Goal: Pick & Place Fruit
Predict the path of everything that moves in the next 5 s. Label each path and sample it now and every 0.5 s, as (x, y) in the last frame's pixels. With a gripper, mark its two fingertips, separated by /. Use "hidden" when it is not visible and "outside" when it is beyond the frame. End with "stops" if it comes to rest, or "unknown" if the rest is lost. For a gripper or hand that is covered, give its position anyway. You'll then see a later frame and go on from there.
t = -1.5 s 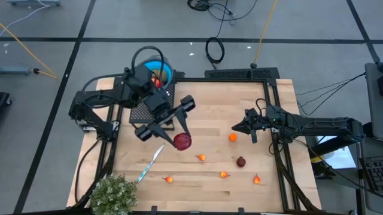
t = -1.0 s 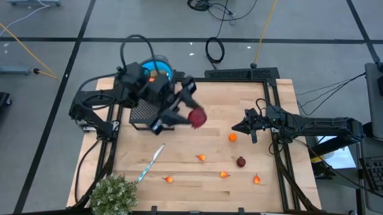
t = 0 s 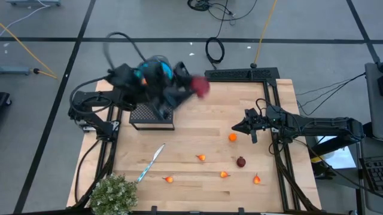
large red pomegranate: (200, 86) hidden hidden hidden (151, 72) (148, 73) stops
robot's left gripper: (203, 80)/(198, 90) (194, 120)/(196, 127) (162, 93)/(168, 98) (149, 67)/(156, 70) (148, 65)/(155, 67) (145, 70)/(151, 72) (143, 70)/(150, 72) (141, 70)/(152, 73) (147, 65)/(158, 68) (166, 76)/(171, 81) (182, 104)/(182, 104)

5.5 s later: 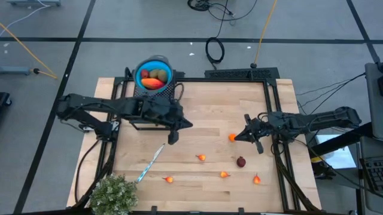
robot's left gripper: (193, 124)/(193, 125) (177, 129)/(177, 129) (160, 127)/(160, 127) (152, 127)/(152, 127) (147, 127)/(147, 128) stops
robot's right gripper: (234, 139)/(234, 139) (238, 142)/(238, 142) (235, 144)/(235, 144) (231, 145)/(231, 145) (234, 141)/(233, 140) (237, 145)/(235, 138) (236, 143)/(233, 135) (235, 141)/(231, 134) stops

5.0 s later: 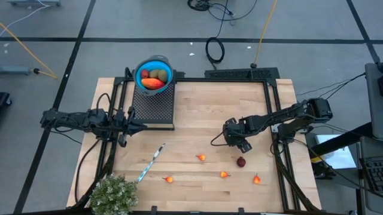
small orange: hidden hidden (220, 122) (223, 114) (232, 130) (247, 135) (235, 126) (224, 117) (215, 107) (202, 107) (198, 122)
robot's left gripper: (147, 128)/(147, 128) (148, 128)/(147, 128) (148, 128)/(147, 129) (148, 129)/(148, 129) (148, 128)/(148, 129) (147, 127)/(147, 128) (147, 127)/(147, 128) (145, 124)/(145, 125) (150, 120)/(149, 121) (161, 119)/(159, 124) (179, 120)/(178, 129)
robot's right gripper: (235, 142)/(230, 134) (232, 137)/(230, 132) (219, 127)/(219, 120) (220, 118)/(219, 111) (233, 134)/(228, 127) (249, 139)/(242, 133) (232, 144)/(227, 138) (220, 128)/(219, 122) (214, 110)/(214, 104) (199, 109)/(200, 103) (196, 125)/(196, 119)

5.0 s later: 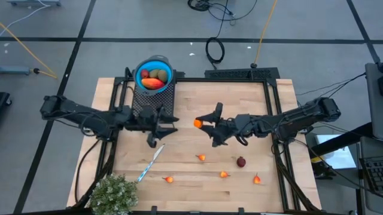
small orange: (198, 122) (199, 129) (199, 129) (199, 130) (200, 130) (200, 130) (200, 129) (199, 117) (194, 98) (181, 85) (169, 73)
robot's left gripper: (179, 120)/(178, 129) (195, 124)/(194, 134) (202, 124)/(201, 132) (202, 123)/(201, 131) (204, 124)/(202, 132) (203, 127)/(202, 132) (203, 129)/(202, 133) (203, 115)/(203, 119) (197, 91)/(198, 95) (179, 77)/(183, 80) (171, 70)/(175, 72)
robot's right gripper: (196, 125)/(196, 119) (197, 132)/(197, 125) (197, 132)/(198, 126) (197, 132)/(197, 126) (197, 132)/(197, 125) (197, 132)/(197, 125) (197, 134)/(198, 123) (202, 131)/(205, 120) (209, 128)/(210, 123) (216, 129)/(216, 129) (228, 124)/(228, 124)

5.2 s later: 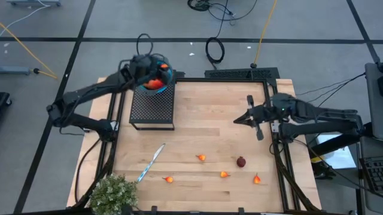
small orange: (164, 67) hidden hidden hidden hidden (149, 67) hidden hidden (149, 67) stops
robot's left gripper: (165, 65)/(169, 67) (152, 62)/(156, 63) (153, 65)/(158, 67) (153, 66)/(157, 67) (149, 61)/(156, 63) (166, 60)/(172, 62) (183, 90)/(187, 95) (194, 117)/(196, 119) (192, 130)/(192, 130) (176, 130)/(176, 131) (158, 132)/(158, 133)
robot's right gripper: (233, 122)/(233, 122) (240, 119)/(240, 119) (241, 119)/(241, 119) (241, 119)/(241, 119) (241, 119)/(241, 119) (241, 119)/(241, 119) (241, 120)/(241, 120) (241, 131)/(241, 131) (242, 139)/(242, 139) (241, 142)/(241, 142) (234, 146)/(234, 146)

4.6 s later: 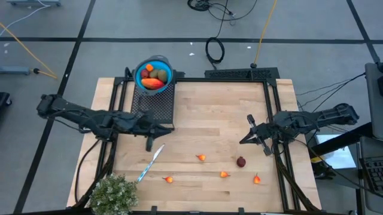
robot's left gripper: (172, 131)/(172, 132) (156, 132)/(156, 133) (150, 133)/(150, 134) stops
robot's right gripper: (240, 143)/(240, 143) (232, 147)/(232, 147) (231, 155)/(231, 155) (240, 161)/(240, 161) (241, 162)/(240, 161) (244, 165)/(238, 157) (246, 163)/(236, 156) (246, 162)/(235, 157) (243, 167)/(233, 161) (241, 167)/(234, 162) (234, 159)/(228, 154)

